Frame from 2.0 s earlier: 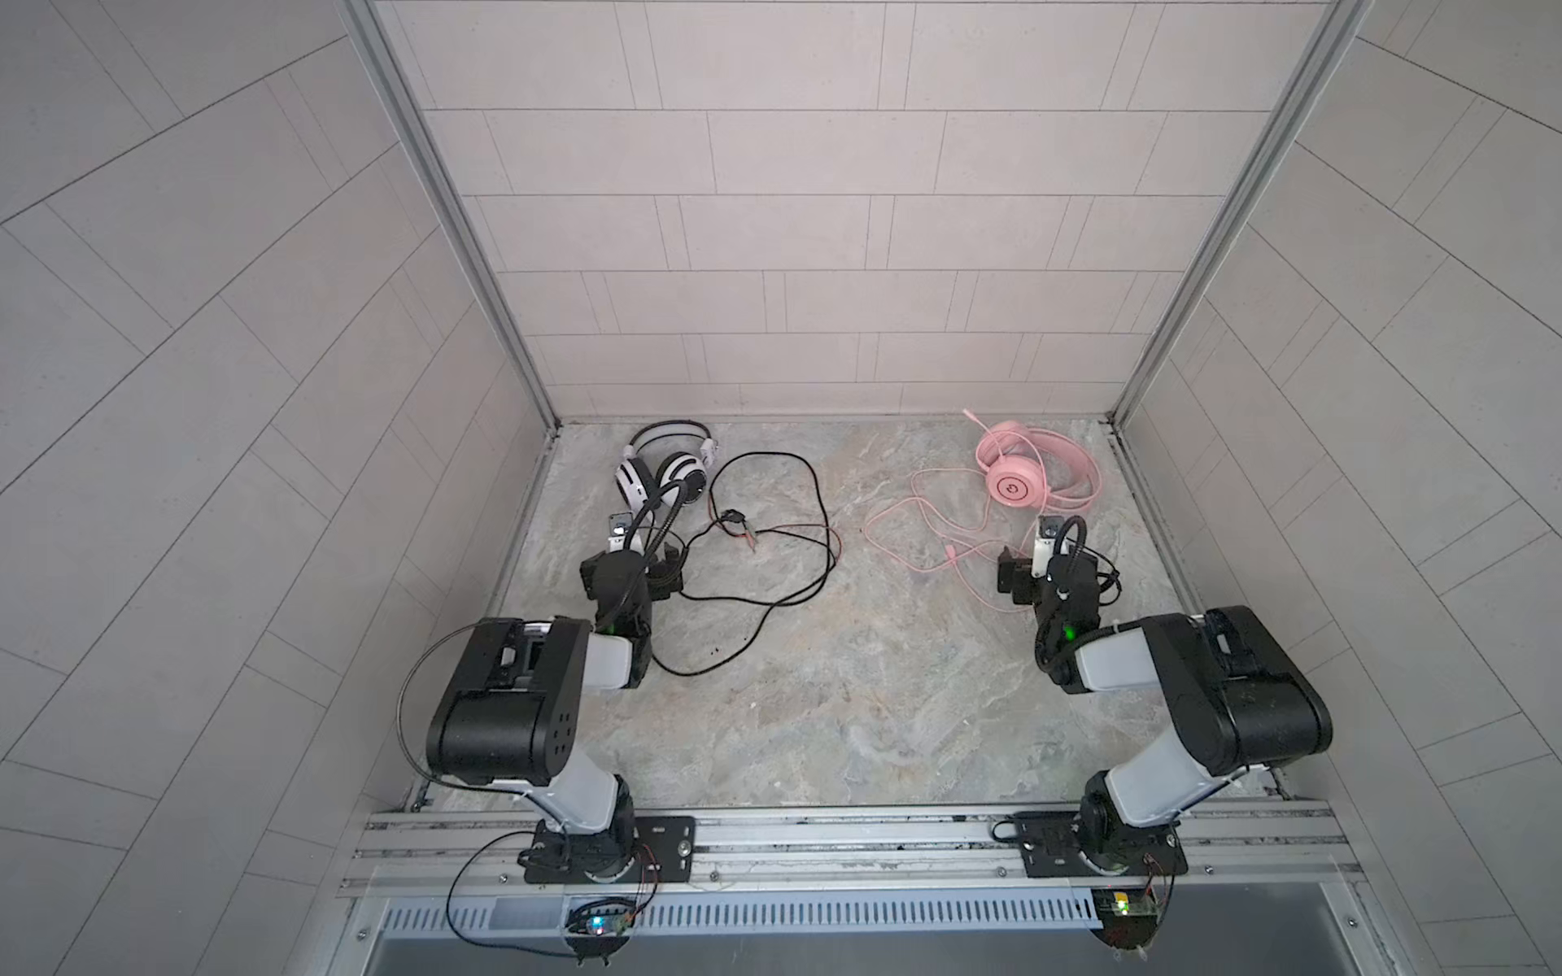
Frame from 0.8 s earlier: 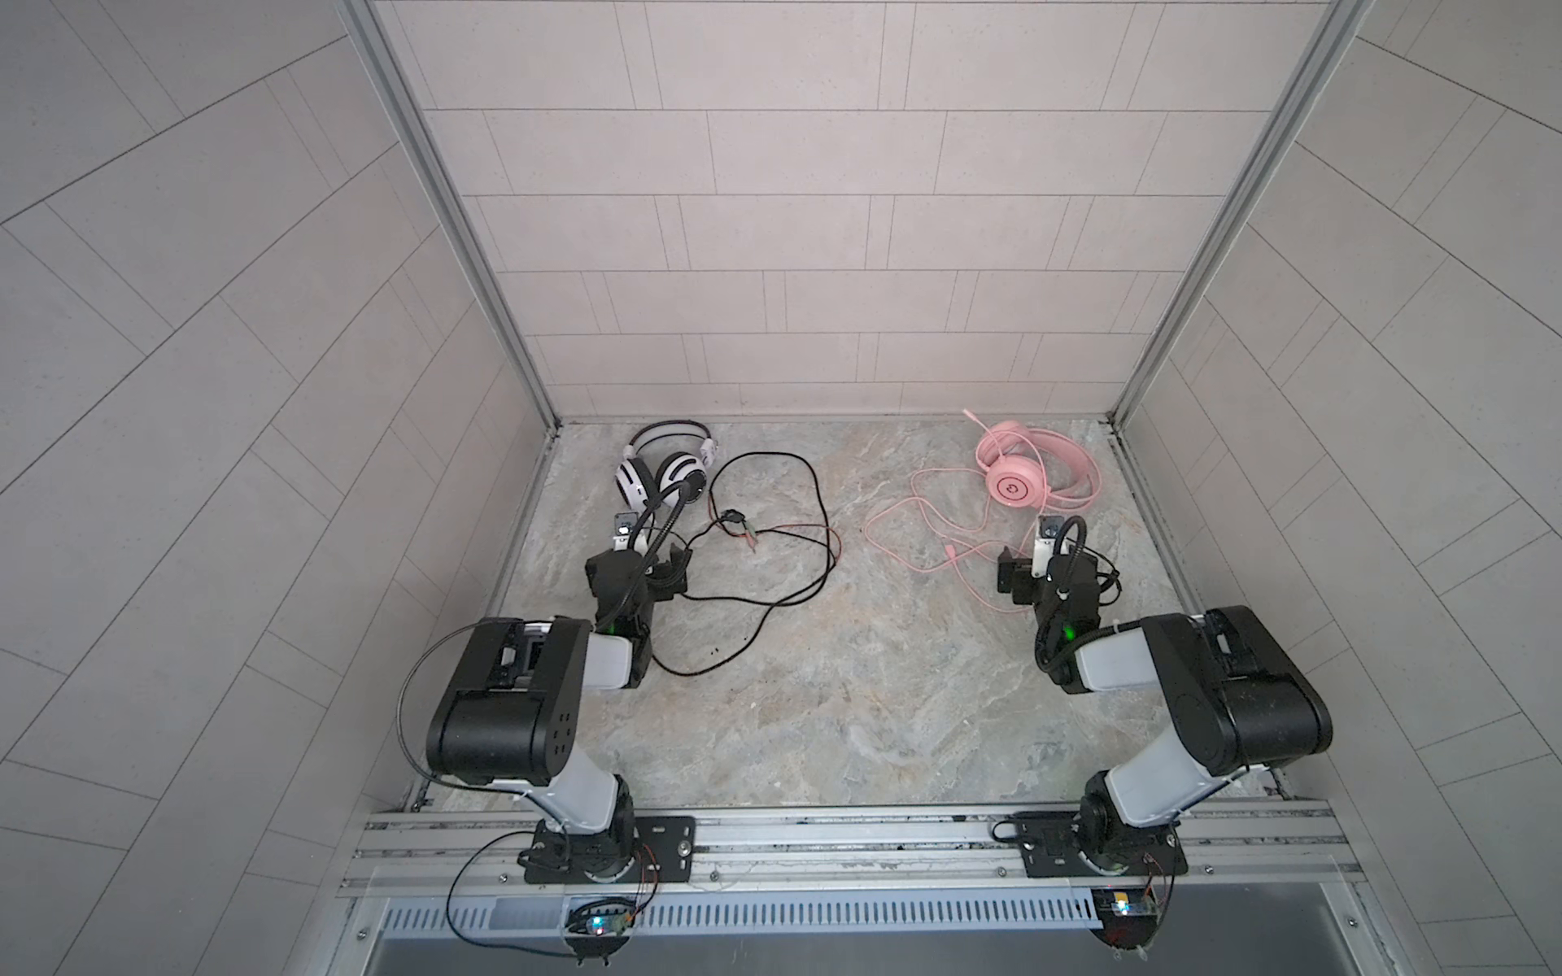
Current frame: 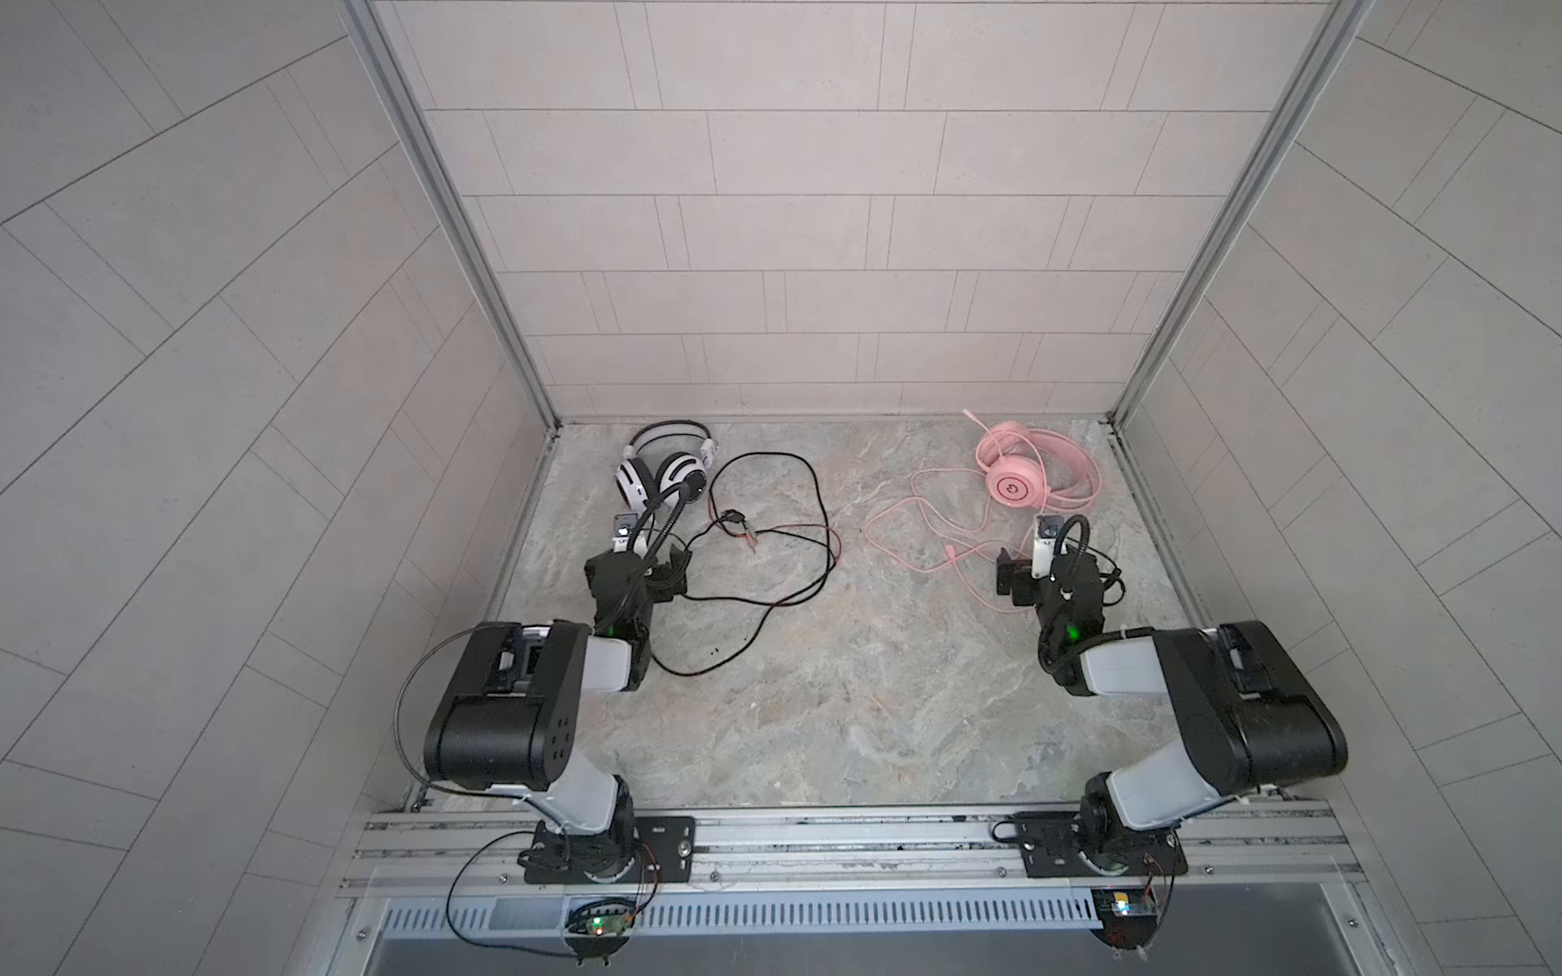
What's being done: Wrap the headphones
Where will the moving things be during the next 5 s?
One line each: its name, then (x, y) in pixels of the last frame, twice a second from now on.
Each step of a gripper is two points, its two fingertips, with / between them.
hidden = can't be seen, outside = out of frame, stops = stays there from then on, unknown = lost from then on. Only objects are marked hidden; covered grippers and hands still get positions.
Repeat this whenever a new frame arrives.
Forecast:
pink wired headphones: (1027, 473) (1027, 473) (1027, 473) (1027, 473) (1027, 473) (1027, 473) (1012, 476) (977, 461) (948, 482) (919, 535) (907, 550)
left gripper: (686, 556)/(603, 564) (679, 527)/(610, 529) (715, 537)/(662, 529) (747, 552)/(706, 537) (752, 554)/(712, 539) (749, 554)/(710, 539) (745, 556)/(706, 541) (744, 554)/(705, 540) (763, 535)/(727, 520) (866, 497)/(829, 484) (890, 519)/(860, 495)
right gripper: (1001, 559)/(1079, 564) (1023, 515)/(1084, 525) (1035, 509)/(1077, 501) (1052, 497)/(1077, 475) (1085, 489)/(1088, 463) (1070, 476)/(1073, 457) (1054, 482)/(1059, 469) (1018, 451)/(1027, 443) (992, 480)/(1002, 473) (960, 510)/(970, 502) (944, 508)/(953, 501)

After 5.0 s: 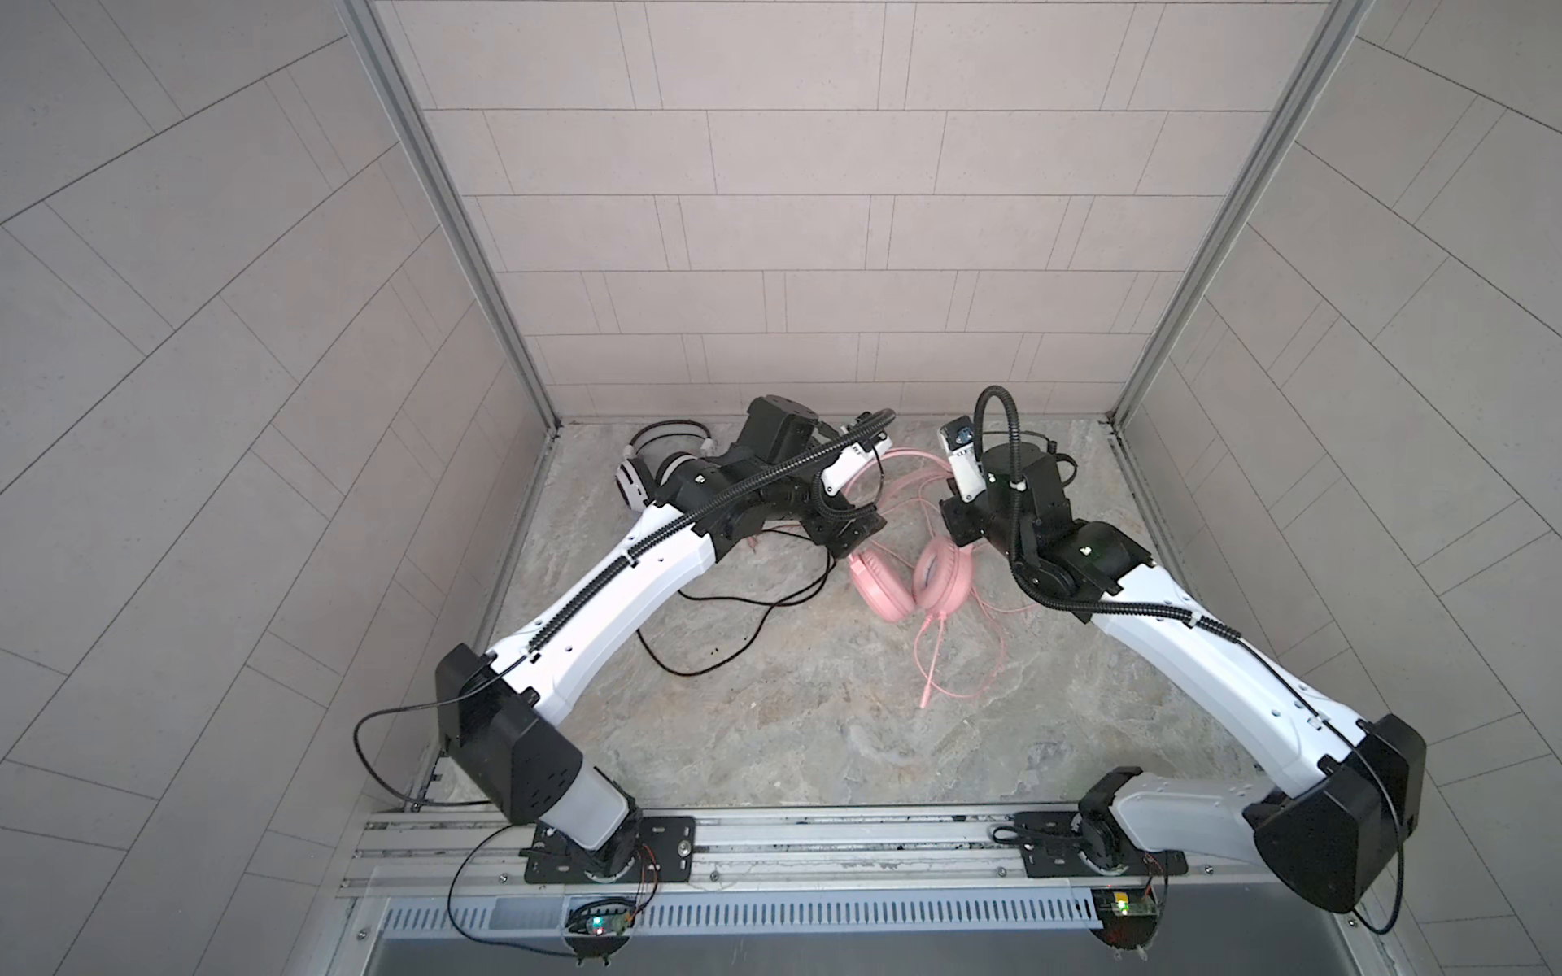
pink wired headphones: (908, 549) (893, 559) (881, 566) (881, 577) (862, 554) (808, 512) (803, 466) (795, 442) (783, 392) (785, 351) (788, 325)
left gripper: (888, 520)/(859, 495) (913, 505)/(879, 483) (913, 508)/(881, 486) (901, 504)/(881, 490) (849, 481)/(840, 473) (781, 451)/(771, 444) (747, 427)/(739, 420) (731, 423)/(723, 414) (716, 385)/(708, 377) (717, 350)/(711, 343) (718, 323)/(713, 315)
right gripper: (945, 508)/(954, 500) (930, 512)/(940, 505) (918, 520)/(928, 512) (919, 529)/(931, 520) (901, 510)/(930, 503) (935, 532)/(962, 522) (935, 554)/(952, 542) (908, 576)/(925, 564) (885, 575)/(901, 563) (864, 548)/(878, 538) (843, 518)/(856, 508)

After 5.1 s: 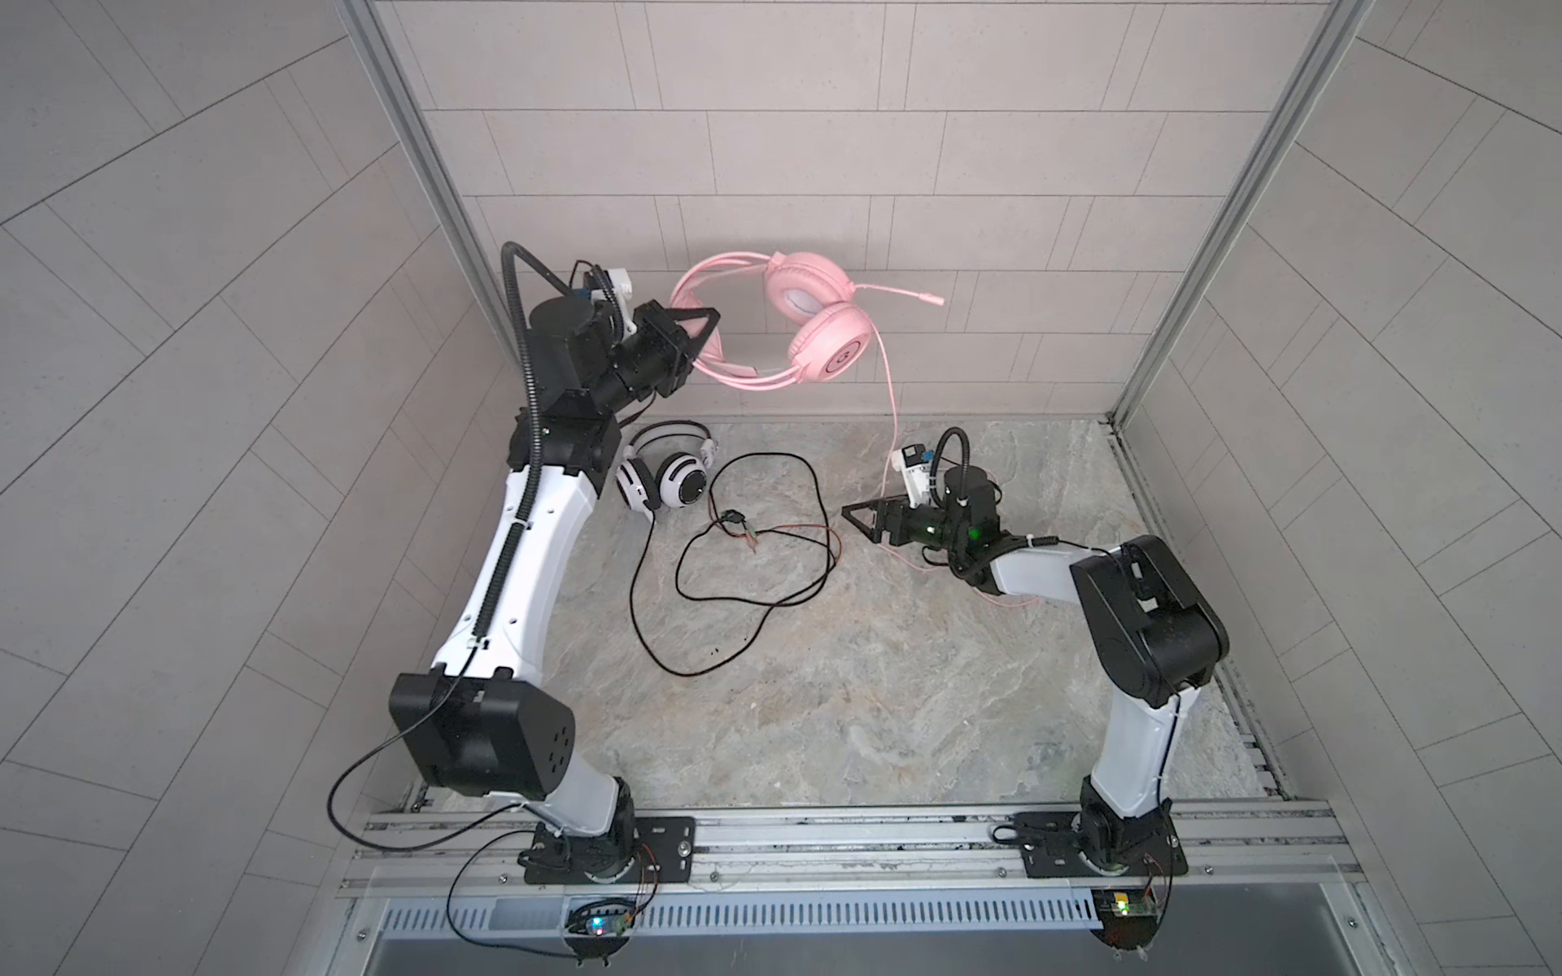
pink wired headphones: (788, 320) (766, 278) (754, 285) (775, 355) (834, 420) (864, 442) (888, 451) (913, 449) (888, 439) (840, 373) (826, 343)
left gripper: (718, 317)/(713, 310) (700, 281)/(696, 273) (692, 291)/(687, 284) (720, 354)/(715, 347) (790, 401)/(785, 393) (823, 414)/(819, 407) (851, 419)/(846, 412) (869, 415)/(864, 407) (840, 407)/(835, 400) (788, 344)/(783, 337) (772, 318)/(767, 311)
right gripper: (840, 512)/(852, 503) (830, 505)/(837, 498) (843, 522)/(846, 519) (844, 554)/(847, 552) (864, 508)/(867, 506) (843, 500)/(845, 498) (801, 482)/(803, 480) (864, 393)/(866, 390) (901, 376)/(903, 371) (898, 483)/(901, 478) (832, 550)/(837, 546)

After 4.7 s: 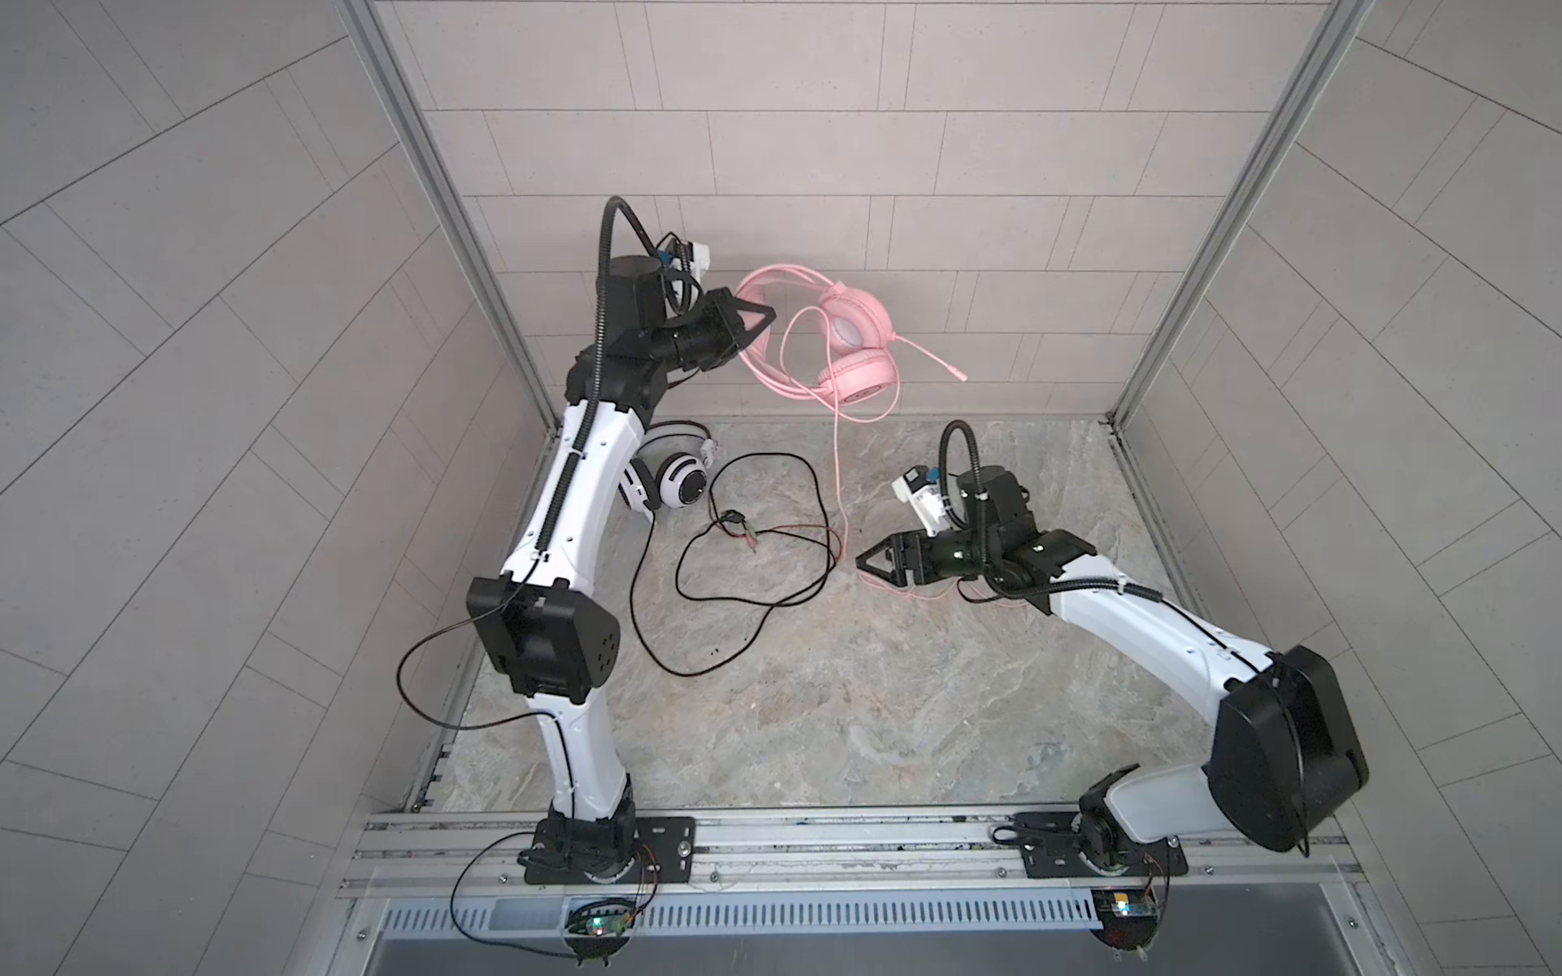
pink wired headphones: (830, 342) (822, 343) (814, 348) (802, 378) (806, 437) (858, 410) (896, 380) (896, 327) (863, 301) (842, 315) (825, 345)
left gripper: (776, 317)/(771, 310) (769, 319)/(764, 312) (761, 324)/(756, 317) (753, 353)/(748, 346) (762, 403)/(757, 396) (805, 376)/(800, 369) (837, 346)/(832, 339) (830, 304)/(825, 297) (800, 289)/(795, 281) (786, 302)/(781, 295) (777, 329)/(772, 322)
right gripper: (854, 564)/(859, 559) (812, 538)/(817, 535) (813, 519)/(817, 515) (862, 472)/(865, 468) (959, 368)/(961, 366) (948, 405)/(950, 403) (913, 454)/(915, 451) (875, 455)/(877, 453) (851, 510)/(854, 505) stops

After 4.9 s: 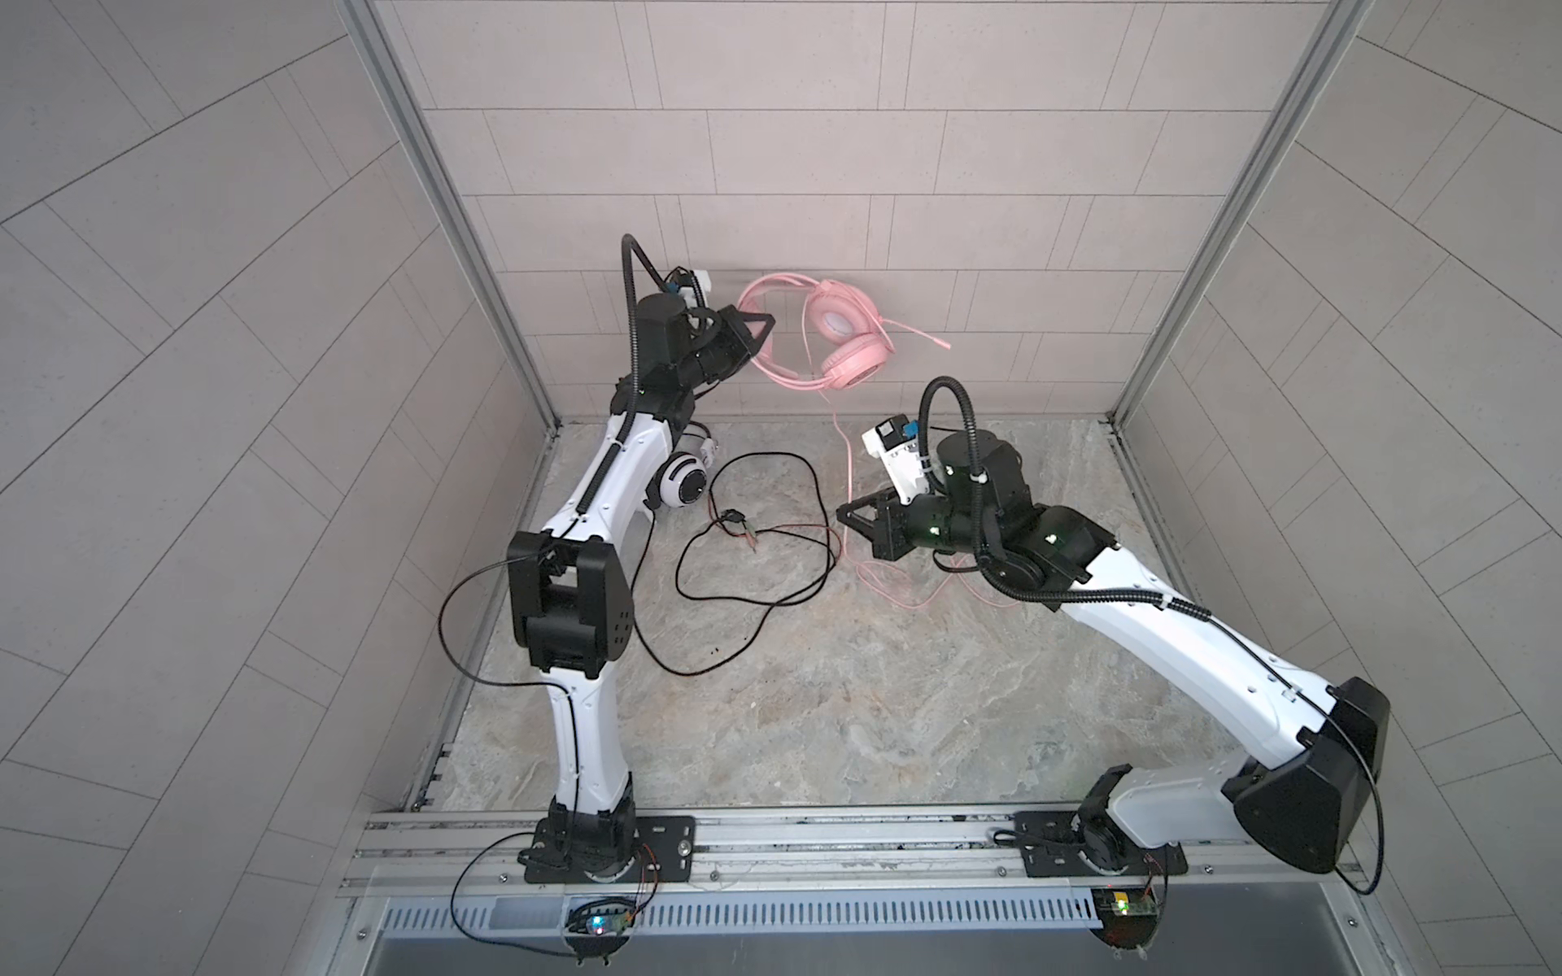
pink wired headphones: (825, 337) (826, 403) (832, 466) (848, 502) (869, 479) (894, 439) (903, 373) (892, 337) (867, 338) (842, 348) (835, 402)
left gripper: (776, 322)/(771, 315) (785, 378)/(780, 370) (798, 429)/(793, 422) (818, 455)/(814, 448) (836, 435)/(831, 427) (851, 395)/(846, 388) (843, 347)/(838, 340) (831, 317)/(826, 309) (809, 319)/(805, 311) (789, 328)/(784, 320) (789, 377)/(785, 369)
right gripper: (835, 512)/(837, 510) (902, 467)/(904, 463) (956, 427)/(958, 422) (953, 412)/(956, 407) (905, 432)/(907, 429) (862, 468)/(864, 466) (834, 485)/(837, 482) (814, 531)/(817, 529) (808, 558)/(810, 556) (810, 579)/(812, 577) (869, 535)/(871, 532)

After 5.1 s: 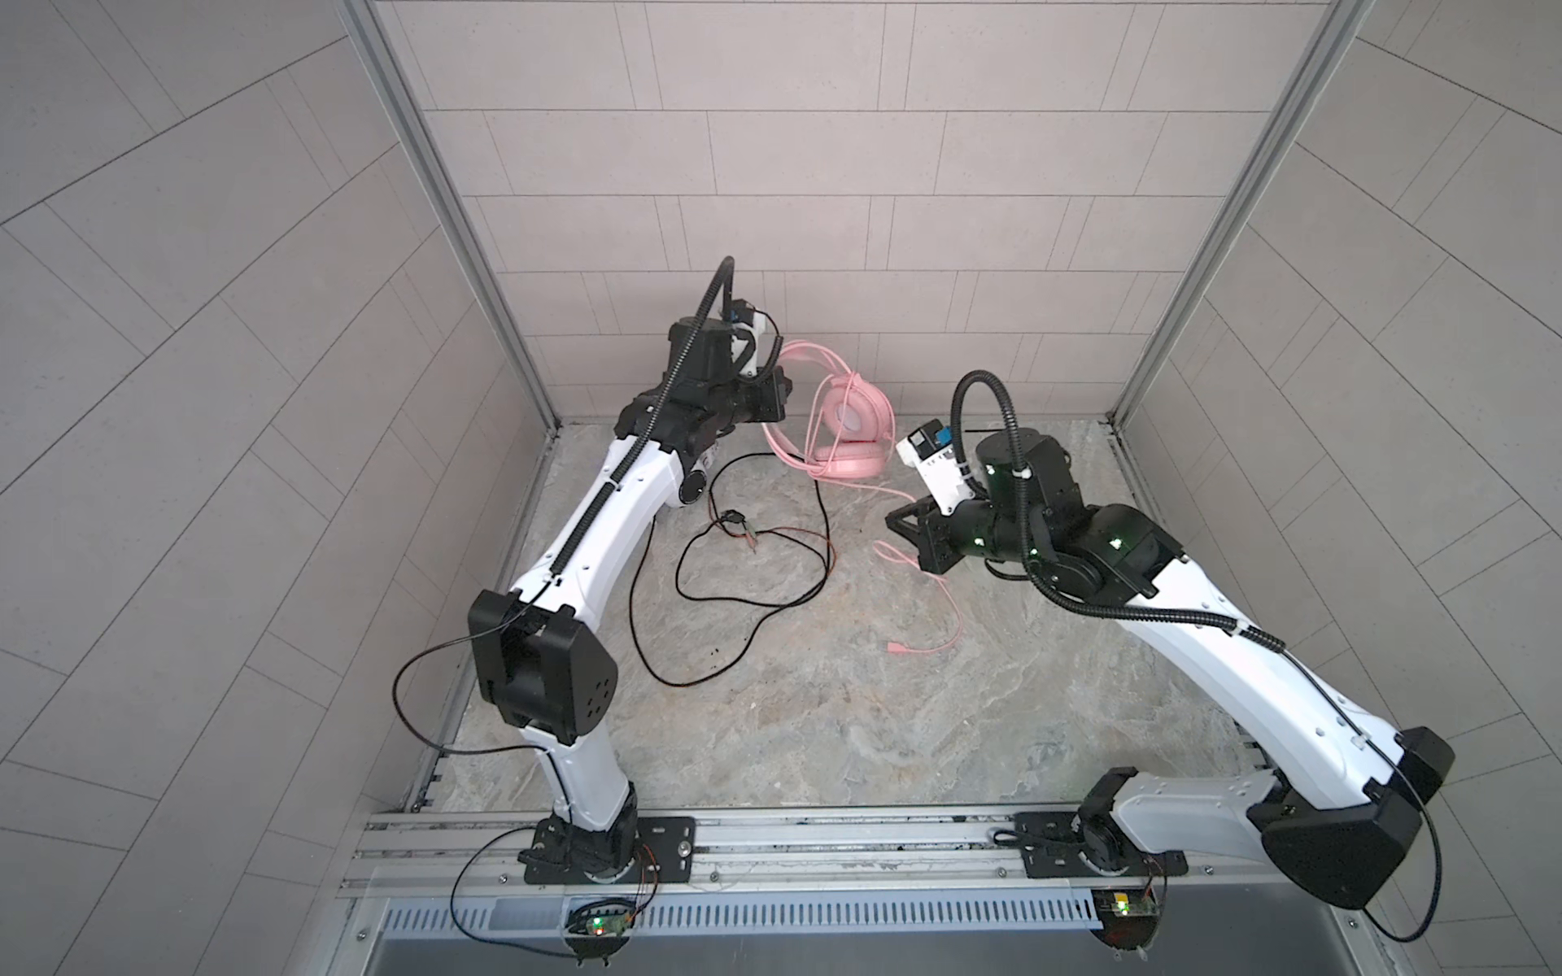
pink wired headphones: (835, 417) (862, 486) (872, 471) (881, 492) (892, 518) (907, 512) (928, 451) (909, 410) (881, 375) (860, 350) (852, 334)
left gripper: (791, 390)/(786, 383) (820, 444)/(815, 437) (835, 451)/(830, 444) (847, 473)/(842, 466) (861, 490)/(856, 483) (877, 480)/(872, 472) (891, 426)/(886, 418) (869, 388)/(864, 381) (840, 356)/(835, 349) (818, 333)/(813, 326) (810, 320)/(805, 312)
right gripper: (886, 520)/(888, 517) (932, 493)/(935, 490) (952, 434)/(955, 432) (957, 396)/(959, 393) (940, 390)/(943, 388) (908, 422)/(911, 420) (886, 461)/(888, 456) (876, 490)/(879, 487) (869, 520)/(871, 517) (856, 550)/(858, 547) (842, 554)/(844, 549)

